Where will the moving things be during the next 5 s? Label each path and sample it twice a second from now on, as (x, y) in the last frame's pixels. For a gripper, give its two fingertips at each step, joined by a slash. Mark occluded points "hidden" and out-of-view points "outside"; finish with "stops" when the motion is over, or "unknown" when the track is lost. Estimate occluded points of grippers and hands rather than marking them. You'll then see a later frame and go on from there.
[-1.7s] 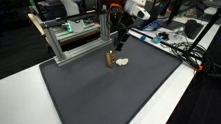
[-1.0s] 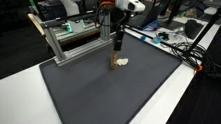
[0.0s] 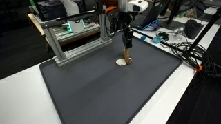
wooden dough roller: (127, 54) (126, 53) (125, 51) (124, 50) (123, 49) (122, 49) (120, 55) (123, 55) (124, 56) (122, 56) (119, 54)
gripper: (128, 43)/(126, 39) (132, 42)/(130, 38) (125, 35)/(124, 31) (125, 35)/(127, 31) (122, 34)/(126, 30) (120, 37)/(126, 35) (118, 42)/(125, 41) (123, 40)/(130, 39) (123, 44)/(130, 43) (123, 44)/(129, 43) (119, 44)/(125, 42)

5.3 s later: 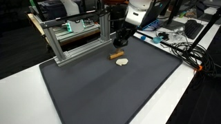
wooden dough roller: (117, 53) (121, 55) (122, 54) (123, 56) (124, 57) (124, 57) (126, 58) (126, 59) (129, 64) (125, 67) (121, 63)
gripper: (119, 43)/(124, 42) (120, 43)/(127, 42) (123, 43)/(129, 41) (123, 45)/(129, 43) (125, 46)/(131, 44) (126, 47)/(132, 45) (127, 48)/(133, 46) (127, 49)/(134, 47) (128, 54)/(135, 52) (127, 57)/(134, 55) (117, 51)/(122, 48)

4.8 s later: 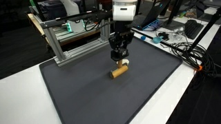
wooden dough roller: (119, 68) (123, 56) (125, 51) (127, 53) (128, 56) (128, 58) (127, 58) (126, 59) (122, 58) (118, 58) (112, 56)
white dough piece: (123, 63) (123, 63) (123, 63) (123, 63) (123, 63) (122, 63) (122, 63) (121, 63) (120, 63) (119, 63) (118, 63)
gripper: (118, 55)/(124, 52) (121, 38)/(125, 35) (124, 35)/(126, 32) (127, 38)/(129, 35) (130, 45)/(131, 42) (130, 46)/(132, 43) (129, 47)/(131, 43) (127, 47)/(130, 44) (123, 47)/(126, 44) (119, 47)/(123, 44) (114, 47)/(118, 44)

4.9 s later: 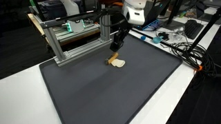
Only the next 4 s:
wooden dough roller: (113, 57) (111, 48) (109, 39) (106, 25) (103, 21) (99, 26) (97, 27) stops
gripper: (116, 46)/(120, 43) (110, 46)/(114, 43) (107, 30)/(113, 29) (102, 2)/(109, 2) (99, 0)/(106, 0) (94, 10)/(101, 9) (90, 7)/(97, 6) (89, 5)/(96, 3) (86, 2)/outside

